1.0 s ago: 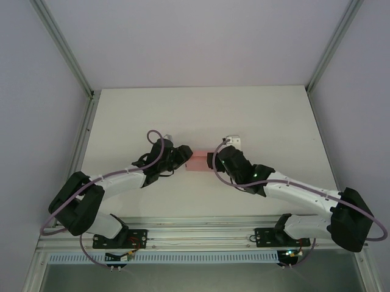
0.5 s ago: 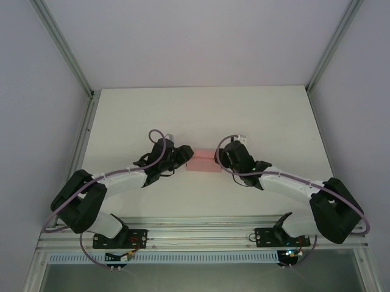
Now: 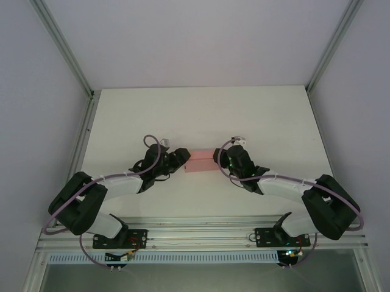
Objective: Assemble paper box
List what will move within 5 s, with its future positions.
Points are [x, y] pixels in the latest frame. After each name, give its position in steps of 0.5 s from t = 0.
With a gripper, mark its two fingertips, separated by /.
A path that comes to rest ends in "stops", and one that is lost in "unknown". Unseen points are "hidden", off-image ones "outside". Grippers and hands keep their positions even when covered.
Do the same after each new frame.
pink paper box: [202, 160] [202, 159] [202, 157] [204, 156] [204, 155] [202, 156] [202, 156] [204, 149] [205, 152] [205, 156] [205, 156]
robot's left gripper: [181, 158]/[189, 152] [182, 156]/[187, 153] [185, 153]/[188, 151] [186, 150]/[188, 148] [187, 152]/[197, 148] [157, 132]/[177, 126] [117, 151]/[140, 143] [114, 152]/[136, 144] [108, 155]/[130, 145] [105, 151]/[126, 140] [109, 151]/[129, 143]
robot's right gripper: [218, 152]/[225, 153] [217, 151]/[223, 152] [219, 150]/[223, 151] [220, 149]/[223, 149] [219, 145]/[224, 146] [209, 138]/[229, 135] [199, 155]/[199, 133] [203, 152]/[201, 142] [204, 164]/[203, 151] [220, 140]/[237, 124] [253, 148]/[273, 147]

